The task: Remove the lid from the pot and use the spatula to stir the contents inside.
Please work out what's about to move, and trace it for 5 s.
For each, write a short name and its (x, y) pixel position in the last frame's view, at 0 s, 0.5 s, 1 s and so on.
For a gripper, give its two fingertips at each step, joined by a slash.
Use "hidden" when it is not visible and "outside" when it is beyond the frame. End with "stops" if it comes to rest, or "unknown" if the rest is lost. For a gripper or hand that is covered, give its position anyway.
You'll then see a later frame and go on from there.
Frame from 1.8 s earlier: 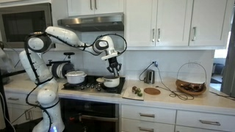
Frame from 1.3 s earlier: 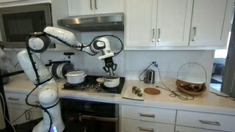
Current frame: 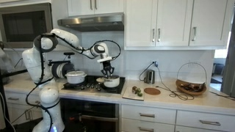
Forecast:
gripper: (111, 78)/(108, 79) (111, 77)/(108, 78) (110, 76)/(107, 77) (109, 76)/(107, 77) (108, 76)/(106, 77) (109, 78)/(106, 79) (111, 78)/(105, 79) (113, 75)/(105, 77) (114, 74)/(105, 75) (113, 74)/(105, 75) (112, 78)/(104, 78)

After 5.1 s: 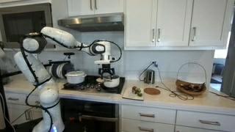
gripper: (111, 79)/(103, 79) (107, 81)/(98, 81) (105, 79)/(96, 79) (105, 77)/(97, 78) (107, 76)/(99, 78) (109, 77)/(101, 78) (110, 76)/(102, 77) (110, 76)/(104, 77) (109, 77)/(106, 78) (110, 77)/(107, 77) (111, 75)/(108, 76)

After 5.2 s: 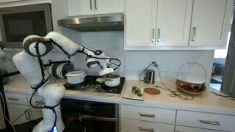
wooden spatula: (110, 77) (110, 75) (110, 74) (109, 72) (108, 72) (106, 72) (105, 73) (104, 72) (106, 72) stops
gripper: (111, 74)/(108, 75) (111, 74)/(109, 75) (111, 72)/(109, 73) (109, 69)/(107, 70) (107, 68)/(105, 69) (105, 69)/(103, 70) (103, 68)/(101, 70) (103, 69)/(101, 70) (105, 68)/(103, 70) stops

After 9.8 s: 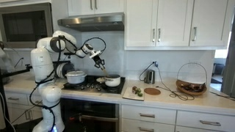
wooden spatula: (105, 72) (104, 73) (106, 73) (109, 73) (109, 71) (109, 69) (111, 66) (115, 63) (119, 69) (119, 76) (118, 81)
gripper: (105, 69)/(103, 70) (104, 70)/(102, 71) (106, 70)/(104, 72) (109, 71)/(107, 72) (109, 69)/(107, 70) (108, 67)/(106, 68) (109, 62)/(106, 63) (111, 60)/(108, 61) (116, 67)/(113, 67) (117, 76)/(114, 76) (115, 81)/(112, 81)

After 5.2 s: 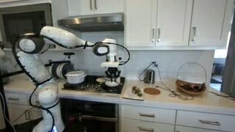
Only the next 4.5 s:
wooden spatula: (117, 82) (120, 85) (120, 88) (120, 90) (120, 92) (123, 93) (124, 94) (124, 94) stops
gripper: (116, 82)/(112, 82) (119, 84)/(116, 84) (119, 88)/(116, 88) (118, 92)/(115, 92) (119, 93)/(116, 94) (123, 94)/(120, 95) (123, 97)/(121, 97) (124, 97)/(121, 97) (126, 98)/(124, 98) (127, 99)/(124, 99)

